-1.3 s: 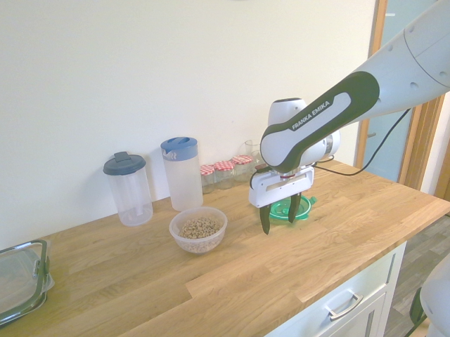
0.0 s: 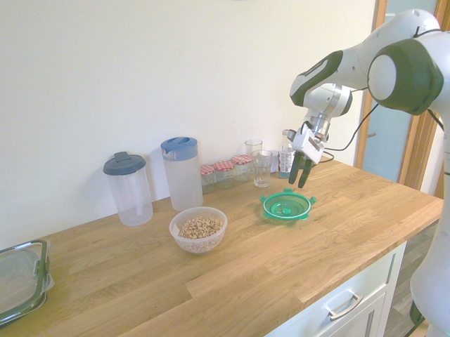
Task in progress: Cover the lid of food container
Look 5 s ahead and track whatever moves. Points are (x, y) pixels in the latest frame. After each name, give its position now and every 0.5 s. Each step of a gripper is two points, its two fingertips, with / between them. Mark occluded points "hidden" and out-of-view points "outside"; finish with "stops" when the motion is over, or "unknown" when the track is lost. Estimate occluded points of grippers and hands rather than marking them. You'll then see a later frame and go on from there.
green plastic lid: (287, 206) (287, 206) (287, 206) (287, 206) (286, 207) (286, 201) (284, 181) (283, 161) (275, 149) (261, 152) (244, 160)
robot gripper: (300, 188)/(291, 184) (303, 192)/(296, 187) (299, 199)/(290, 195) (299, 201)/(290, 197) (295, 204)/(291, 201) (292, 199)/(291, 197) (291, 177)/(290, 175) (290, 156)/(289, 153) (281, 140)/(281, 137) (264, 140)/(266, 136) (243, 147)/(247, 143)

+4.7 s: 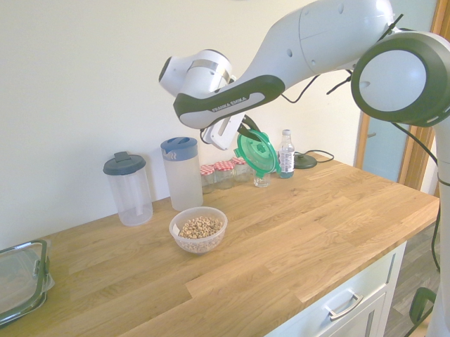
green plastic lid: (257, 153) (238, 163) (218, 179) (211, 188) (207, 194) (205, 199) (203, 203) (200, 209) (195, 218) (195, 223) (195, 225)
robot gripper: (259, 140)/(262, 136) (235, 151)/(240, 146) (213, 171)/(216, 166) (203, 182)/(207, 177) (199, 191)/(202, 186) (195, 198)/(198, 193) (193, 203)/(196, 197) (190, 213)/(195, 202) (185, 230)/(196, 208) (177, 242)/(192, 207) (173, 243)/(189, 206)

